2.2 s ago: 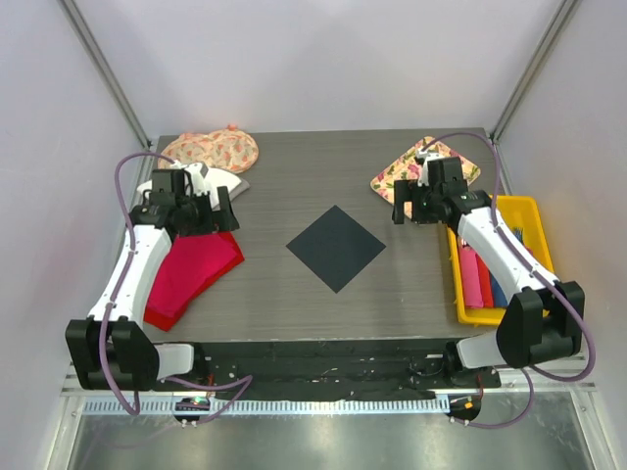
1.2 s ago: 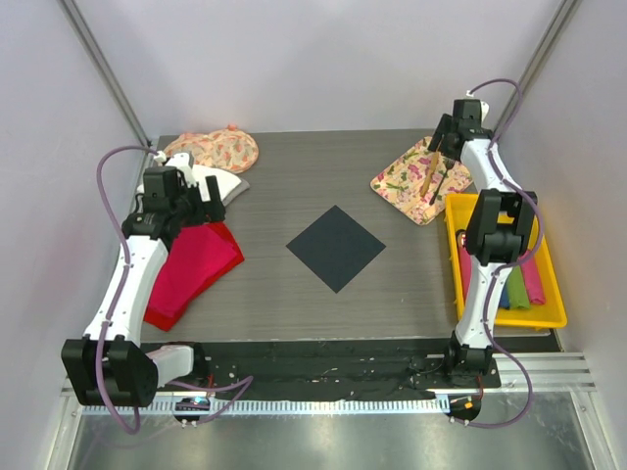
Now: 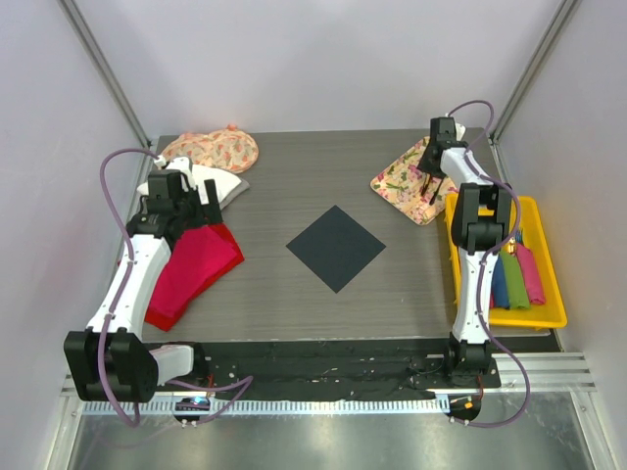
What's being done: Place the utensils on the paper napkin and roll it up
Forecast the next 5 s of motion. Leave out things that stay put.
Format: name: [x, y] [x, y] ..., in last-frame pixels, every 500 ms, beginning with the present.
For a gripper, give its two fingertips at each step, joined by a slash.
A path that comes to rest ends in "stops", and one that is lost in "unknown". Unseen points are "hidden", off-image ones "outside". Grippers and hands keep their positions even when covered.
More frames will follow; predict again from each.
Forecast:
orange knife: [430, 172] [429, 172] [426, 169] [418, 182] [415, 187] [415, 187] [415, 187] [415, 187] [414, 187] [412, 184] [376, 199]
robot's right gripper: [424, 171]/[433, 175] [428, 173]/[429, 173] [424, 171]/[425, 171] [397, 165]/[398, 165] [385, 180]/[396, 181] [404, 182]/[418, 185] [412, 187]/[423, 190] [412, 190]/[419, 192] [414, 191]/[417, 191] [413, 186]/[416, 187] [375, 195]/[378, 195]

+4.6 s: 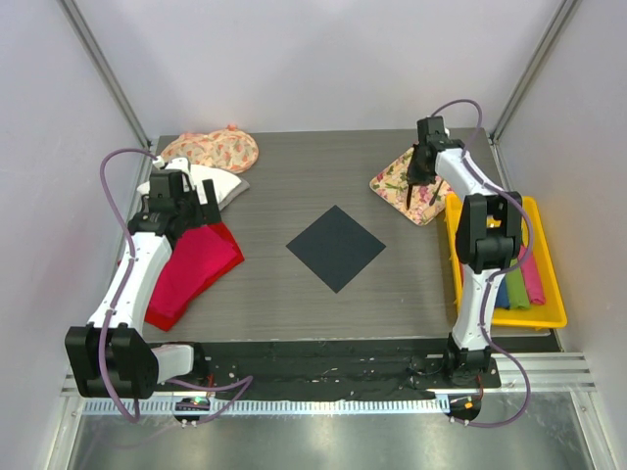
orange knife: [411, 182] [361, 206] [334, 220] [332, 226] [332, 230] stops
robot's left gripper: [181, 219]/[216, 213] [181, 219]/[216, 213] [183, 224]/[217, 216] [183, 225]/[217, 217] [183, 225]/[217, 217] [183, 225]/[217, 217] [183, 225]/[217, 217] [183, 225]/[217, 217] [187, 198]/[222, 194] [192, 186]/[226, 181] [196, 196]/[229, 190]
robot's right gripper: [410, 183]/[413, 184] [359, 206]/[362, 206] [333, 224]/[337, 225] [331, 232]/[334, 232] [332, 234]/[336, 234] [334, 236]/[337, 236] [334, 237]/[338, 237] [327, 231]/[339, 232] [352, 175]/[377, 178] [432, 162]/[447, 168] [442, 172]/[451, 176]

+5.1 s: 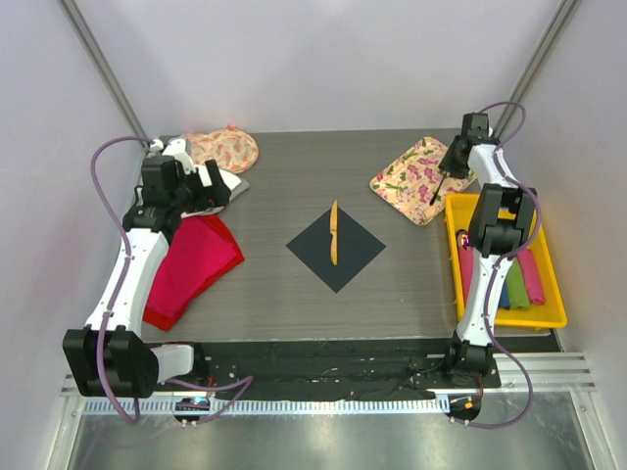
black fork: [442, 180] [441, 180] [437, 176] [375, 177] [352, 221] [344, 229] stops
robot's left gripper: [196, 197]/[229, 190] [194, 199]/[227, 192] [191, 197]/[224, 189] [195, 182]/[228, 176] [201, 200]/[232, 192] [203, 201]/[233, 193] [203, 199]/[233, 190] [203, 199]/[233, 191] [215, 204]/[245, 209] [307, 258]/[312, 276] [331, 281]/[330, 293]
robot's right gripper: [442, 171]/[450, 175] [443, 175]/[447, 176] [441, 172]/[441, 172] [383, 165]/[383, 165] [353, 216]/[353, 216] [344, 225]/[344, 225] [342, 226]/[342, 226] [339, 227]/[344, 228] [336, 221]/[348, 223] [351, 201]/[377, 207] [362, 206]/[384, 214]

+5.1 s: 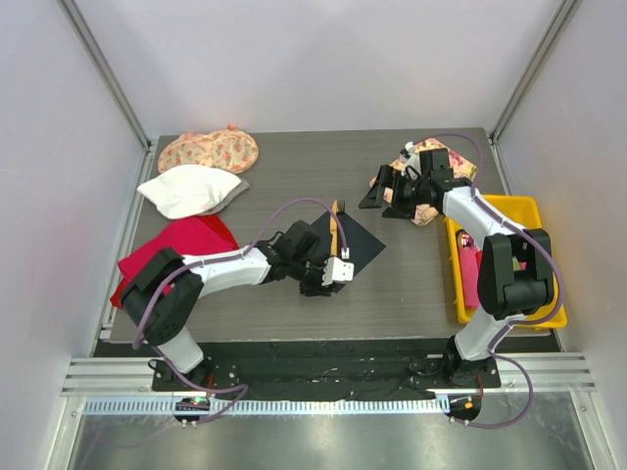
robot's left gripper: [332, 284]/[331, 295] [336, 288]/[334, 300] [339, 288]/[337, 298] [340, 292]/[340, 293] [340, 301]/[340, 301] [341, 285]/[340, 296] [342, 287]/[341, 296] [342, 291]/[342, 291] [340, 280]/[340, 281] [343, 259]/[343, 260] [340, 255]/[341, 256]

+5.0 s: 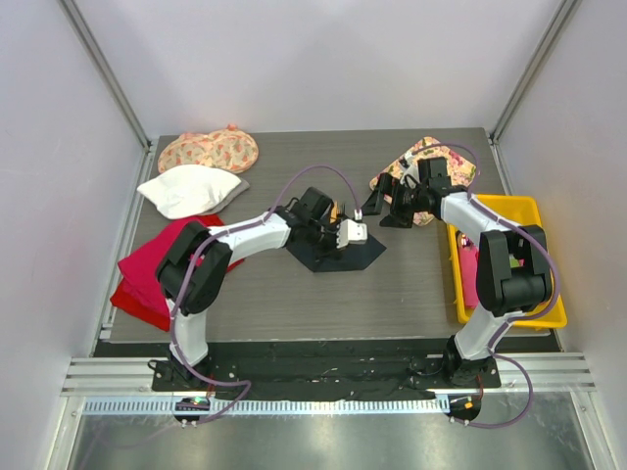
robot's left gripper: [340, 256]/[340, 257] [340, 249]/[340, 249] [340, 247]/[340, 247] [340, 246]/[340, 247] [340, 245]/[340, 246] [331, 238]/[334, 244] [327, 254]/[331, 254] [330, 260]/[333, 259] [327, 263]/[329, 263] stops
robot's right gripper: [360, 213]/[381, 223] [360, 215]/[379, 225] [364, 235]/[365, 236] [349, 248]/[350, 248] [348, 258]/[348, 258] [348, 260]/[349, 260] [349, 260]/[349, 260] [349, 260]/[349, 260] [349, 260]/[349, 260] [348, 260]/[349, 260] [340, 259]/[340, 259]

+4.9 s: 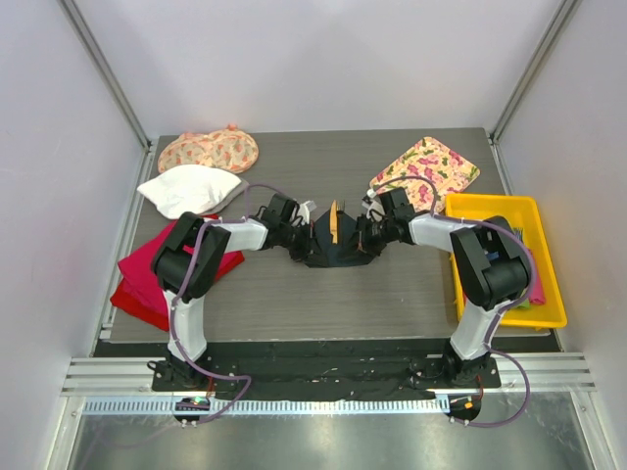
robot's left gripper: [326, 263]/[326, 263] [326, 263]/[326, 263] [326, 263]/[326, 263] [326, 263]/[326, 263] [326, 263]/[327, 263] [326, 263]/[327, 263] [326, 264]/[327, 264] [326, 264]/[327, 264] [320, 266]/[321, 265] [312, 266]/[314, 265] [326, 253]/[327, 252]
robot's right gripper: [341, 257]/[341, 257] [344, 263]/[344, 263] [350, 262]/[350, 263] [358, 264]/[359, 264] [362, 264]/[362, 264] [345, 261]/[345, 261] stops

